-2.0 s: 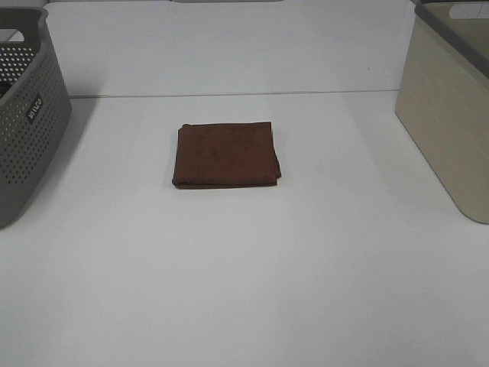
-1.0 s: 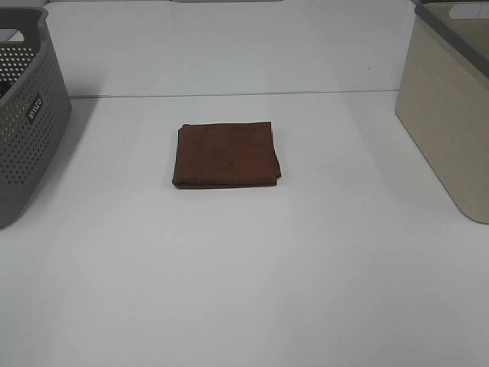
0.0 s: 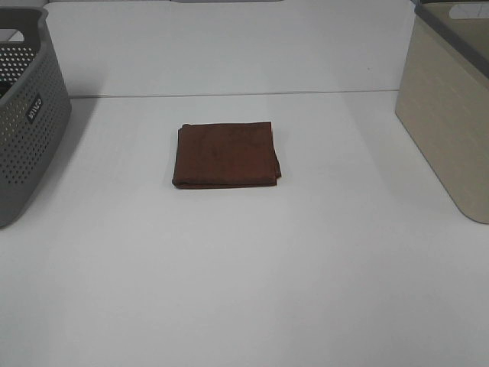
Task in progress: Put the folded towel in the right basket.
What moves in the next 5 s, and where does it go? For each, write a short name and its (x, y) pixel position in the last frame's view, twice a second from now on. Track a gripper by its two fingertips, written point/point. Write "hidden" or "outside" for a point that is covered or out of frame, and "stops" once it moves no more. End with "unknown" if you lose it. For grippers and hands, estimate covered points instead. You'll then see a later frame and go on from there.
black robot gripper: outside outside outside outside outside outside outside (351, 31)/(387, 39) (318, 78)/(350, 89) (295, 123)/(324, 137) (281, 141)/(309, 156)

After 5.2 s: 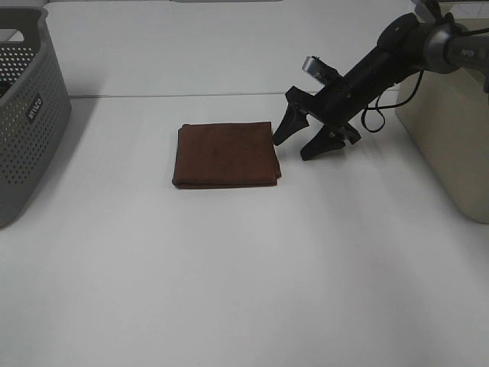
folded brown towel: (226, 155) (220, 156) (223, 155) (276, 99) (358, 27) (462, 22) (483, 32) hidden hidden hidden hidden
black robot gripper: (276, 144)/(303, 159) (248, 151)/(268, 157) (250, 152)/(260, 153) (275, 83)/(281, 83) outside outside outside outside outside outside outside

